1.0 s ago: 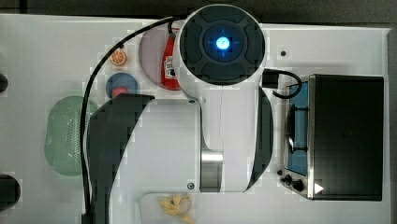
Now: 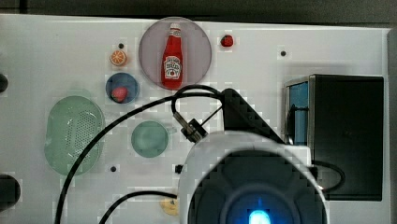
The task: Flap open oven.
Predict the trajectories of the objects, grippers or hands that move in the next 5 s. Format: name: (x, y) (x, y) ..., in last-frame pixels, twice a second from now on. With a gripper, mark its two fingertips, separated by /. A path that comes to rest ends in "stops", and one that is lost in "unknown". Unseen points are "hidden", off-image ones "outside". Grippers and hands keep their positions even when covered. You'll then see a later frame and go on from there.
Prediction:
blue oven door: (298, 130) (298, 130) (298, 130) (298, 130) (298, 130) (298, 130) (298, 130) (298, 130) (298, 130) (281, 129) (267, 127)
gripper: (226, 165)/(207, 143) (229, 164)/(219, 153) (259, 148)/(248, 141) (289, 137)/(277, 133) (317, 139)/(305, 135) (312, 139)/(301, 136) (308, 134)/(298, 133) (307, 132)/(296, 132) (295, 130)/(284, 130) (274, 126)/(265, 127) (248, 131)/(240, 132)

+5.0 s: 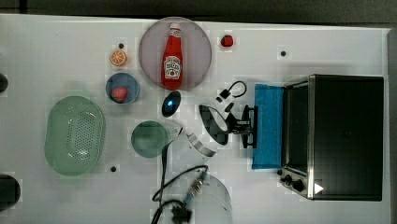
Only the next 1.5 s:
gripper: (249, 130)/(241, 132) (242, 133)/(235, 134) (221, 123)/(214, 119) (201, 95)/(194, 87)

